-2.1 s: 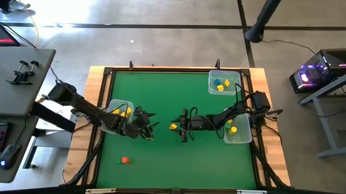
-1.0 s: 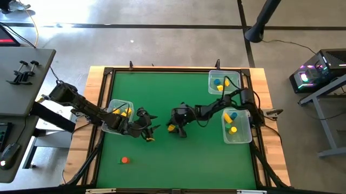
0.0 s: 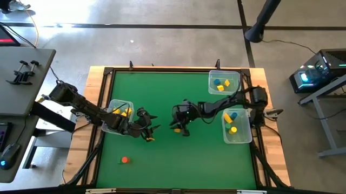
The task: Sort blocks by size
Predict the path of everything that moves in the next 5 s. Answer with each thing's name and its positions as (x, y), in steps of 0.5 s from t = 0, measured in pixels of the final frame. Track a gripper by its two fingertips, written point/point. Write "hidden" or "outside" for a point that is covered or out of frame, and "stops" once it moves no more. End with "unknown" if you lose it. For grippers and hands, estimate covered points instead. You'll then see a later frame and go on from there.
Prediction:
yellow cube: (177, 129) (177, 129) (177, 130) (178, 127) (179, 122) (181, 121) (183, 120) (182, 119) hidden (185, 116) (185, 116)
robot's right gripper: (171, 129)/(170, 127) (177, 132)/(174, 125) (180, 135)/(176, 128) (178, 133)/(176, 129) (182, 120)/(182, 117) (187, 120)/(187, 115) (185, 123)/(183, 116) (180, 119)/(180, 111) (186, 124)/(184, 117) (190, 119)/(188, 112) (190, 112)/(190, 111)

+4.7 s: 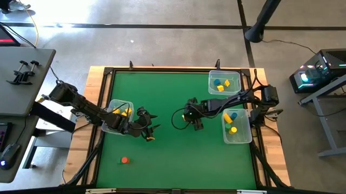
robot's right gripper: (190, 118)/(189, 113) (190, 110)/(190, 110) (188, 120)/(191, 113) (181, 116)/(186, 110) (181, 114)/(187, 110) (184, 113)/(189, 109) (186, 108)/(188, 106) (199, 96)/(202, 93) (217, 85)/(221, 83) (215, 86)/(220, 84) (215, 84)/(221, 80)

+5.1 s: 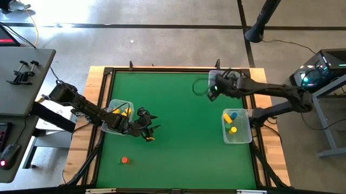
red cylinder: (125, 160) (125, 160) (125, 160) (125, 160) (126, 160) (126, 160) hidden hidden (151, 141) (154, 139) (161, 135)
robot's left gripper: (158, 118)/(160, 125) (158, 117)/(161, 124) (158, 114)/(161, 122) (157, 134)/(157, 142) (129, 159)/(130, 165) (118, 158)/(124, 165) (121, 155)/(127, 163) (124, 156)/(126, 160) (146, 137)/(147, 141) (155, 137)/(155, 141) (158, 133)/(158, 137)
robot's right gripper: (213, 87)/(220, 82) (195, 112)/(200, 105) (172, 136)/(174, 128) (169, 139)/(170, 130) (167, 138)/(166, 129) (166, 138)/(165, 129) (167, 138)/(166, 130) (167, 140)/(167, 131) (166, 138)/(166, 130) (167, 140)/(167, 131) (164, 140)/(164, 131)

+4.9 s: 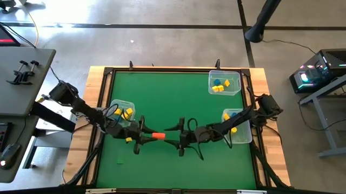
red cylinder: (158, 136) (170, 131) (182, 127) (223, 120) hidden hidden hidden hidden hidden hidden hidden
robot's left gripper: (157, 134)/(157, 138) (159, 132)/(159, 136) (159, 128)/(159, 135) (159, 128)/(159, 135) (159, 129)/(159, 136) (159, 129)/(159, 136) (159, 129)/(159, 136) (161, 134)/(161, 141) (131, 149)/(131, 156) (112, 158)/(115, 165) (117, 155)/(117, 165)
robot's right gripper: (164, 141)/(164, 131) (164, 138)/(164, 133) (182, 133)/(183, 128) (236, 119)/(240, 116) (244, 125)/(248, 122) (239, 126)/(243, 122) (233, 114)/(238, 110) (199, 131)/(200, 124) (189, 137)/(190, 130) stops

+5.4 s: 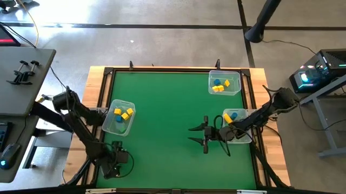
robot's left gripper: (122, 156)/(120, 166) (118, 156)/(117, 163) (124, 155)/(124, 160) (134, 148)/(135, 152) (155, 137)/(155, 141) (169, 142)/(168, 147) (173, 139)/(172, 143) (172, 137)/(171, 143) (161, 128)/(162, 135) (161, 126)/(163, 132) (167, 131)/(168, 137)
robot's right gripper: (188, 138)/(188, 131) (188, 138)/(188, 131) (188, 138)/(188, 131) (188, 138)/(188, 131) (194, 129)/(196, 121) (186, 146)/(184, 140) (173, 142)/(171, 139) (172, 141)/(172, 141) (187, 125)/(187, 125) (217, 86)/(217, 86) (222, 84)/(226, 81)

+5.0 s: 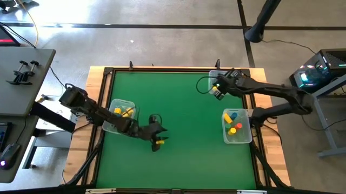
robot's left gripper: (167, 131)/(168, 137) (158, 104)/(158, 108) (133, 98)/(133, 99) (131, 104)/(131, 104) (135, 110)/(135, 110) (135, 112)/(135, 112) (136, 112)/(136, 112) (135, 116)/(135, 116) (134, 120)/(134, 120) (135, 114)/(135, 114) (136, 103)/(136, 103)
robot's right gripper: (222, 84)/(226, 81) (220, 104)/(220, 100) (222, 119)/(221, 117) (222, 114)/(222, 113) (219, 115)/(219, 115) stops

